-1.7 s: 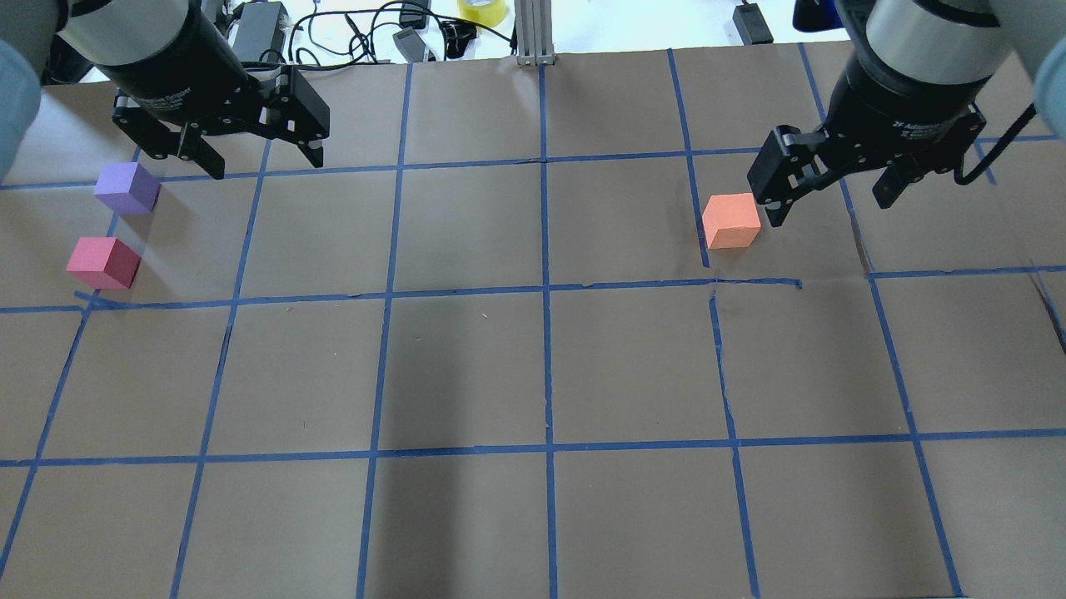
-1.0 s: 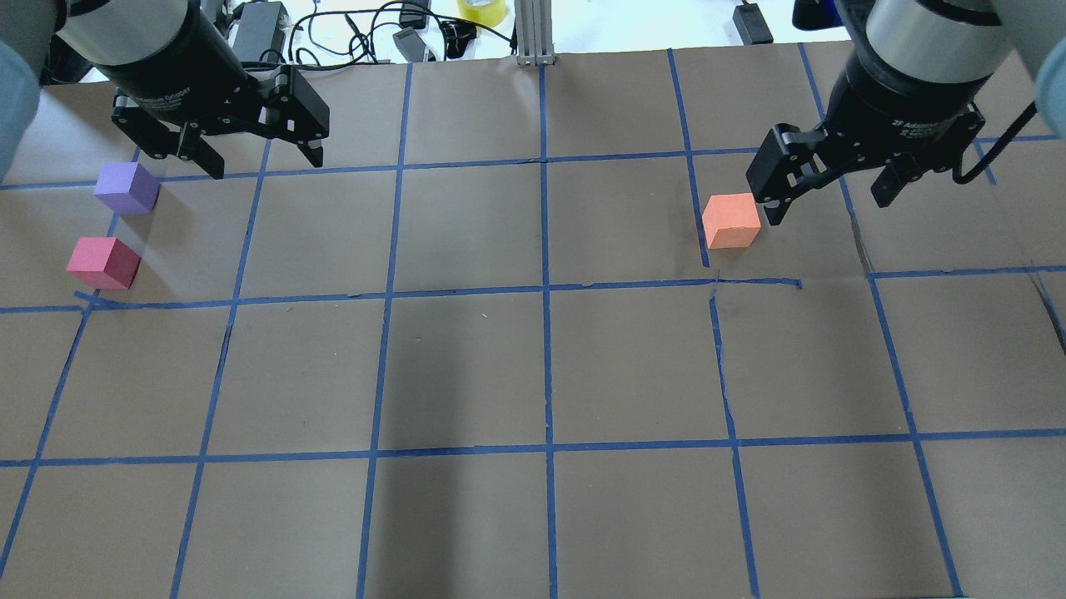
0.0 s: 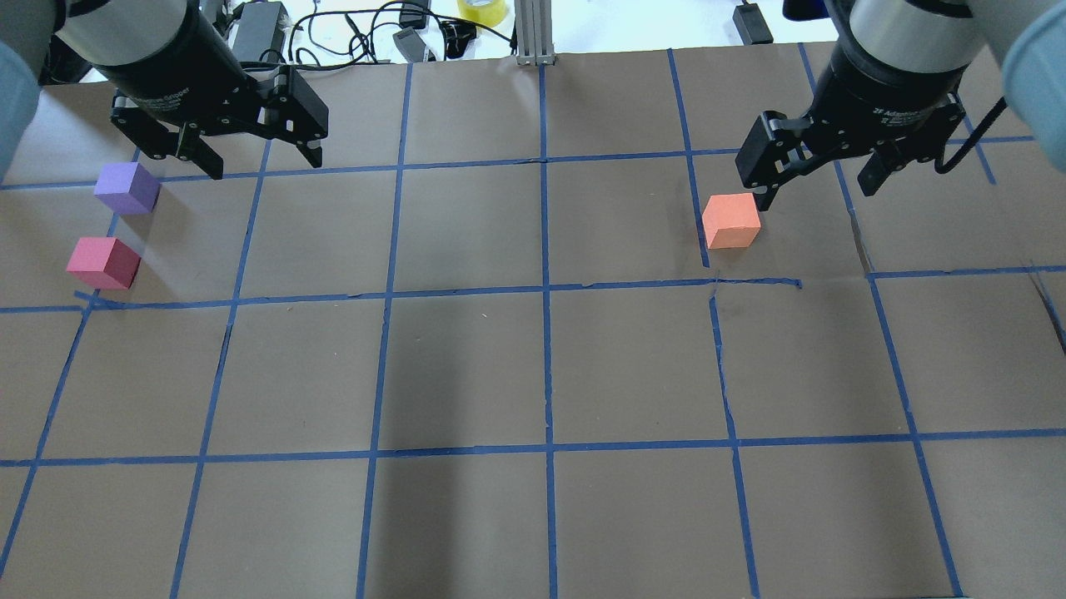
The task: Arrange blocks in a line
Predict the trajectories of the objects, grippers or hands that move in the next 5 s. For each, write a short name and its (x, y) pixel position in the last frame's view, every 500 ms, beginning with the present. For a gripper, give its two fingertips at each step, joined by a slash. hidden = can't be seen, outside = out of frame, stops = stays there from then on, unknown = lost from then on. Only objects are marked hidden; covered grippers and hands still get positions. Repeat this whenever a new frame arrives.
orange block: (731, 221) (731, 221) (731, 221) (731, 221) (731, 221) (731, 221) (731, 221) (731, 221) (731, 221) (723, 205) (706, 184)
robot's right gripper: (763, 201)/(859, 188) (759, 196)/(854, 184) (744, 191)/(832, 180) (720, 162)/(796, 150) (704, 153)/(770, 142) (718, 170)/(780, 164) (701, 189)/(759, 192) (699, 201)/(757, 205) (703, 208)/(760, 211) (702, 226)/(754, 228) (688, 185)/(725, 186)

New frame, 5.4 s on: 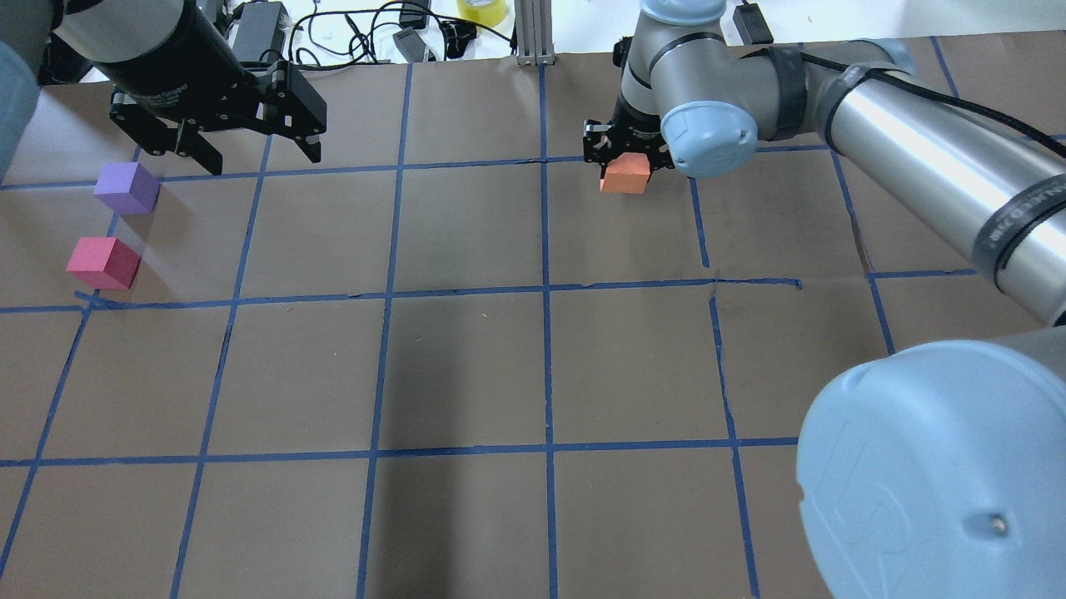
orange block: (625, 171) (545, 194) (521, 219) (518, 233) stops
robot's left gripper: (226, 165)/(316, 153) (226, 166)/(316, 153) (225, 166)/(315, 153) (225, 166)/(315, 153) (225, 165)/(315, 153) (234, 164)/(322, 152) (284, 147)/(359, 135) (395, 161)/(457, 146) (471, 186)/(527, 165) (490, 215)/(543, 195) (494, 230)/(545, 212)
robot's right gripper: (608, 171)/(646, 174) (526, 191)/(564, 195) (502, 220)/(539, 223) (501, 227)/(541, 230) (492, 214)/(550, 218) (550, 157)/(617, 158) (661, 153)/(742, 134) (698, 156)/(783, 138) (728, 179)/(815, 166) (734, 180)/(821, 167) (745, 180)/(838, 169)

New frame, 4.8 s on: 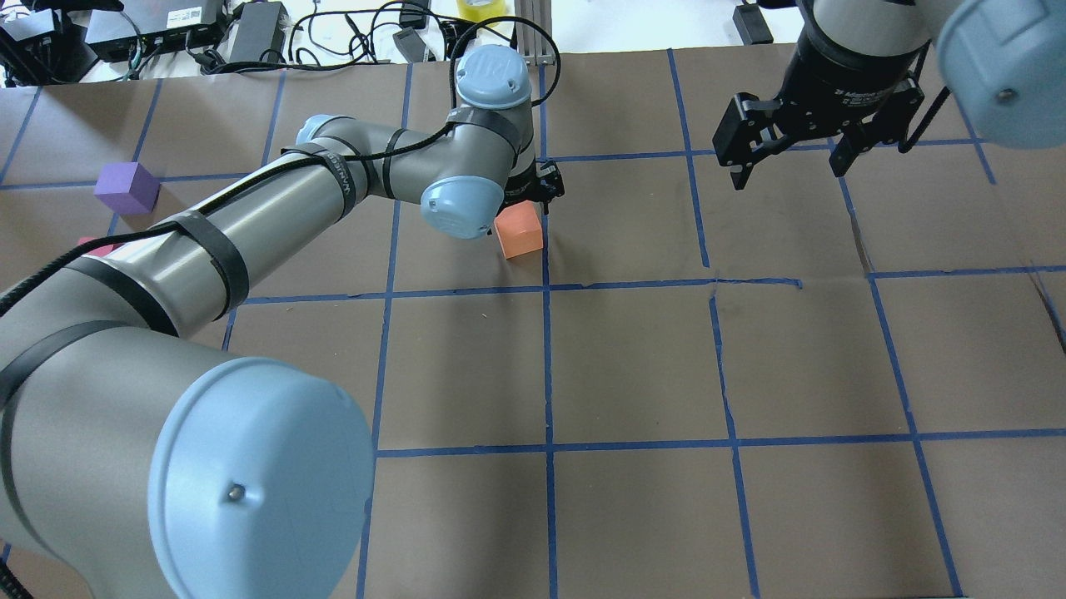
orange block: (518, 228) (519, 228) (515, 227) (442, 210) (370, 193) (274, 195) (163, 210) (120, 200) (106, 199) (91, 198) (97, 200)
robot's left gripper: (493, 226)/(544, 207) (495, 234)/(544, 219) (503, 229)/(535, 218) (454, 193)/(488, 184) (340, 186)/(374, 182) (248, 193)/(282, 192) (153, 211)/(188, 205) (108, 196)/(143, 194) (78, 195)/(112, 194) (84, 197)/(118, 196) (97, 200)/(129, 198)
robot's right gripper: (740, 180)/(831, 169) (749, 180)/(843, 169) (752, 180)/(847, 168) (753, 180)/(848, 168) (754, 180)/(849, 168) (757, 181)/(852, 167) (757, 177)/(852, 164) (757, 177)/(852, 164) (758, 175)/(853, 162) (766, 176)/(862, 161) (771, 178)/(868, 162)

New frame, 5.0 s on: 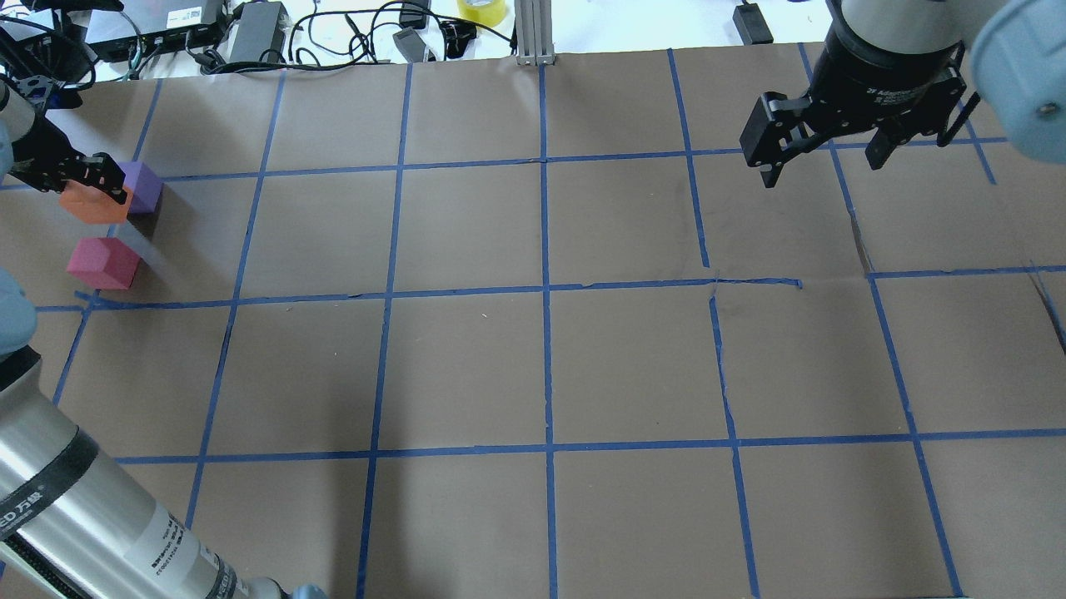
orange block: (97, 200) (101, 201) (92, 199) (104, 213) (112, 217) stops
robot's left gripper: (96, 200)/(129, 198) (98, 200)/(130, 199) (88, 196)/(121, 195) (99, 211)/(132, 209) (109, 217)/(140, 215) (111, 217)/(143, 216) (114, 220)/(145, 218) (114, 221)/(145, 220) (114, 221)/(145, 221) (114, 220)/(145, 220) (100, 216)/(150, 216)
robot's right gripper: (771, 178)/(868, 162) (771, 178)/(867, 162) (768, 181)/(865, 165) (766, 182)/(862, 167) (763, 185)/(858, 170) (756, 193)/(850, 180) (756, 192)/(849, 180) (754, 191)/(846, 179) (753, 191)/(846, 180) (753, 193)/(846, 182) (753, 203)/(845, 191)

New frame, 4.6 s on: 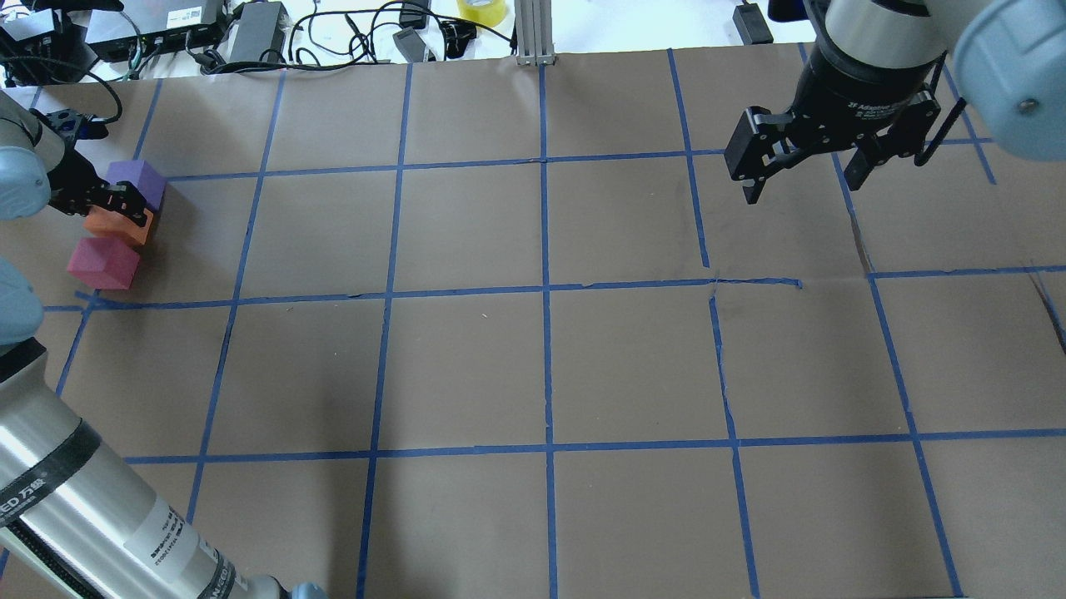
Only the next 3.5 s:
robot's left gripper: (114, 220)/(146, 220) (99, 216)/(149, 215) (63, 192)/(119, 191) outside/(30, 162) outside/(7, 168) (77, 148)/(165, 140) (250, 167)/(337, 149) (284, 167)/(368, 153)

